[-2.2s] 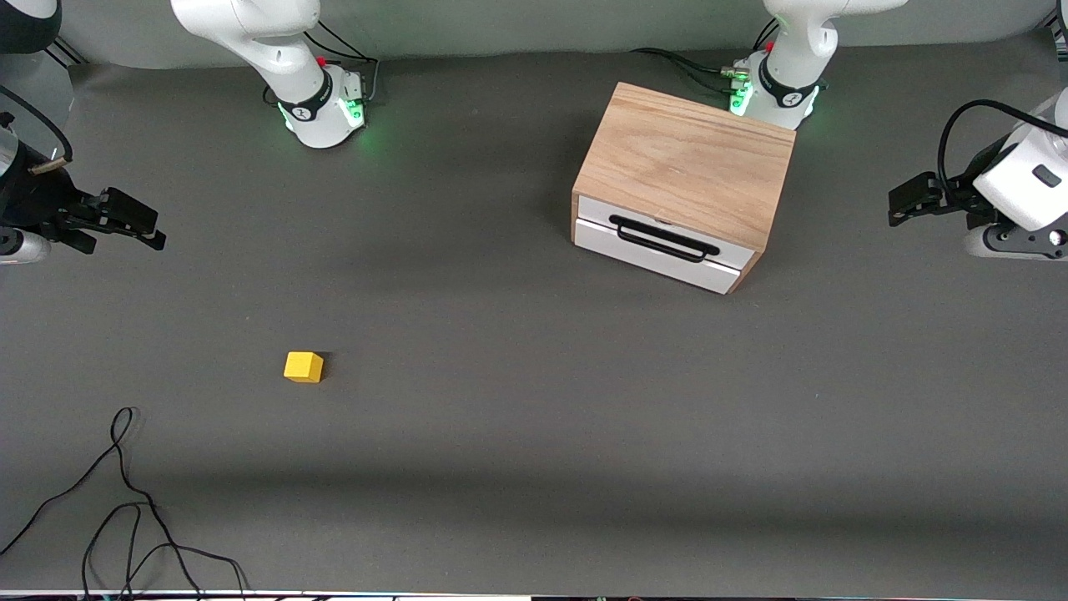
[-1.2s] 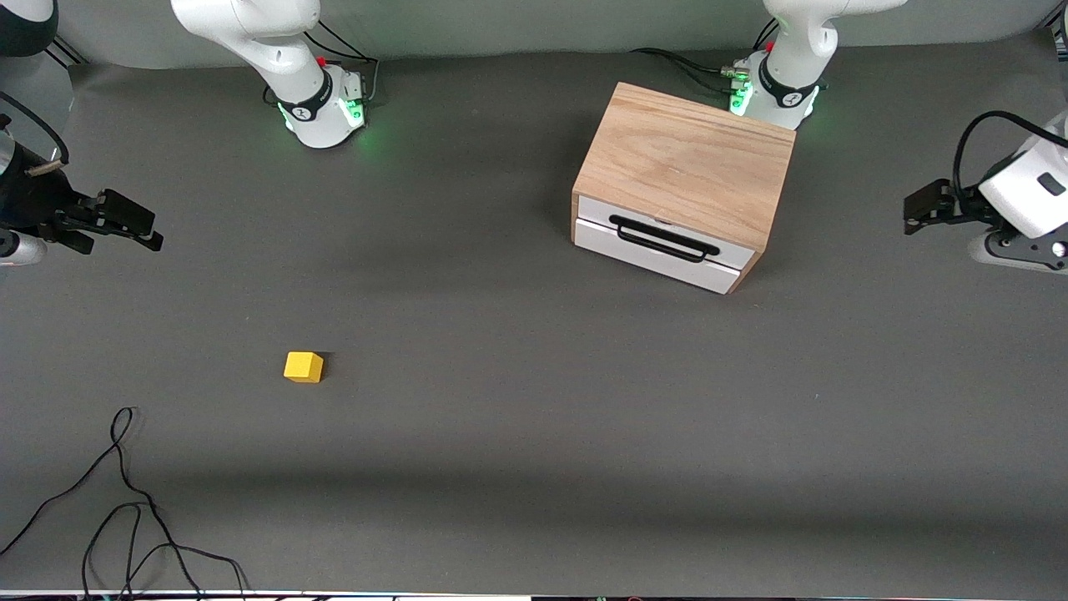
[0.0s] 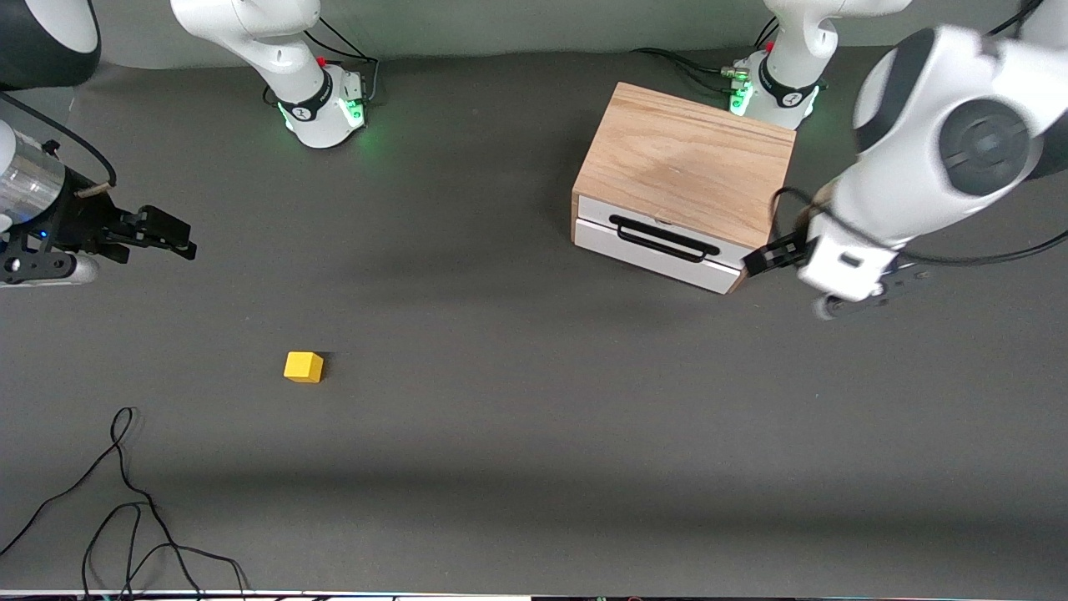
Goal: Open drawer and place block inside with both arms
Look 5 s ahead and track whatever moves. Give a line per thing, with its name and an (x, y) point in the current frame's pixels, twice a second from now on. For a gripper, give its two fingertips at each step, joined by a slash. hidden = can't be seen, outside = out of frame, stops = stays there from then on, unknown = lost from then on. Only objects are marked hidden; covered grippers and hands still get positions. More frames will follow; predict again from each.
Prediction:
white drawer with black handle: (666, 225) (666, 225) (666, 225) (666, 225) (664, 230) (663, 234) (659, 243) (658, 246) (657, 249) stops
robot's left gripper: (750, 269)/(806, 247) (678, 293)/(717, 257) (665, 289)/(694, 249) (658, 287)/(685, 247) (651, 285)/(675, 247) (658, 278)/(669, 261) (657, 287)/(661, 280) (656, 289)/(660, 283) (652, 300)/(658, 290) (651, 317)/(678, 276) (676, 317)/(707, 274)
robot's right gripper: (131, 257)/(192, 254) (137, 266)/(197, 264) (139, 271)/(199, 269) (142, 272)/(202, 269) (143, 272)/(203, 270) (147, 278)/(206, 276) (166, 302)/(223, 300) (174, 313)/(230, 311) (174, 313)/(231, 311) (182, 320)/(237, 318) (193, 336)/(247, 335)

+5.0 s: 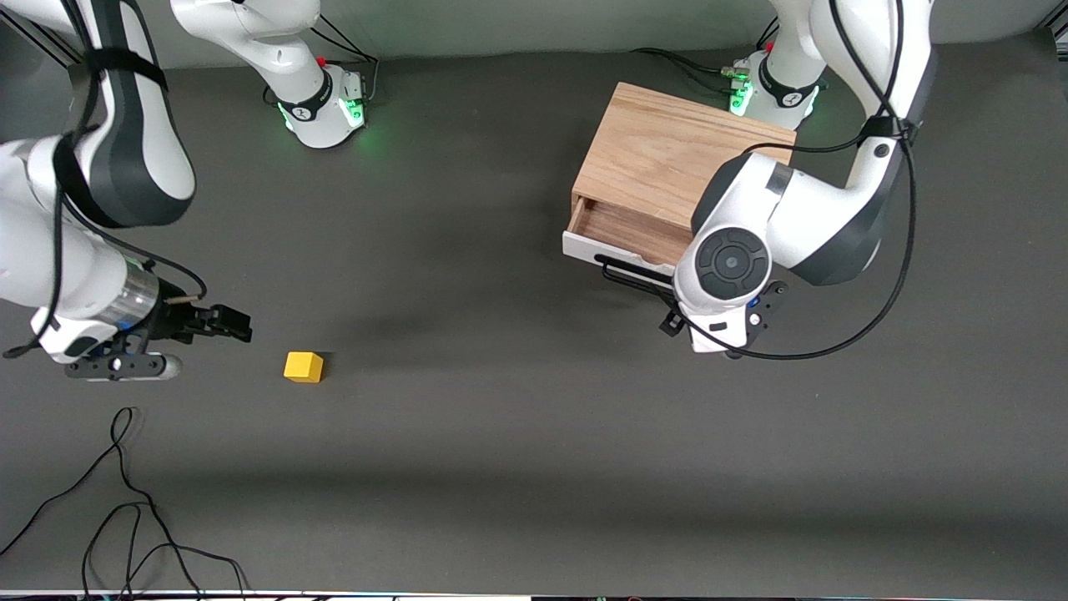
yellow block: (304, 366) (304, 366) (304, 366) (304, 366) (304, 366) (324, 364) (423, 325) hidden hidden hidden (621, 235)
robot's left gripper: (675, 317)/(706, 274) (668, 316)/(699, 276) (668, 316)/(698, 276) (719, 303)/(768, 267) (866, 272)/(937, 259) (873, 270)/(946, 267) (866, 268)/(939, 266) (866, 254)/(940, 251) (856, 238)/(928, 235) stops
robot's right gripper: (193, 337)/(247, 335) (229, 355)/(280, 356) (248, 366)/(295, 368) (269, 367)/(312, 370) (280, 367)/(317, 369) (292, 369)/(316, 373) (403, 328)/(431, 336) (547, 235)/(579, 241) (593, 227)/(622, 232) (606, 217)/(634, 222) (602, 217)/(638, 223)

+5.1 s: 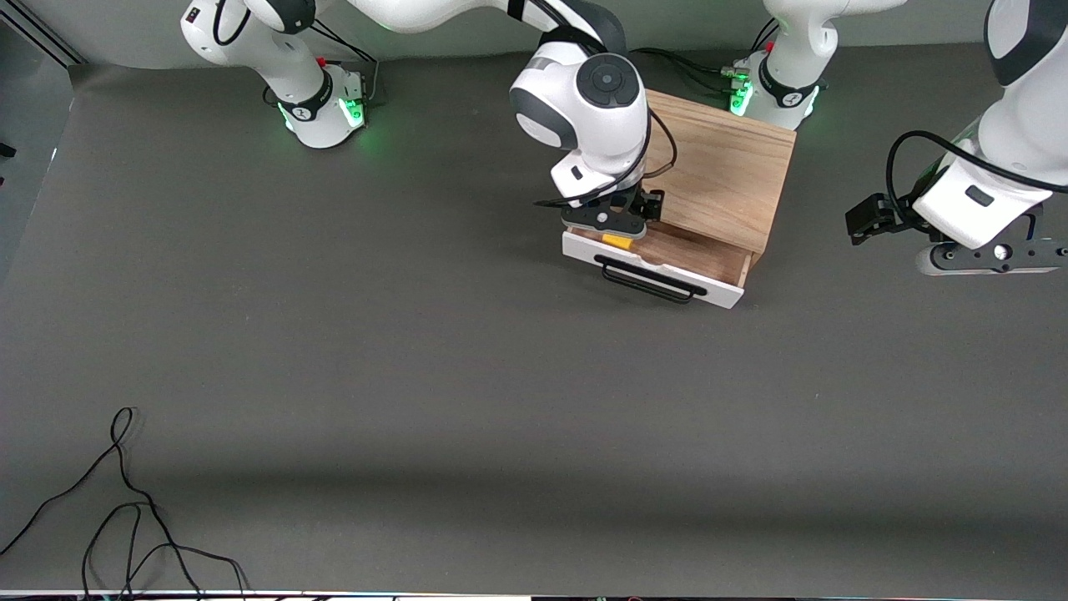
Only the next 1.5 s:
robot's right gripper: (600, 215)/(641, 223) (573, 223)/(626, 234) (396, 269)/(456, 282) (174, 263)/(231, 268)

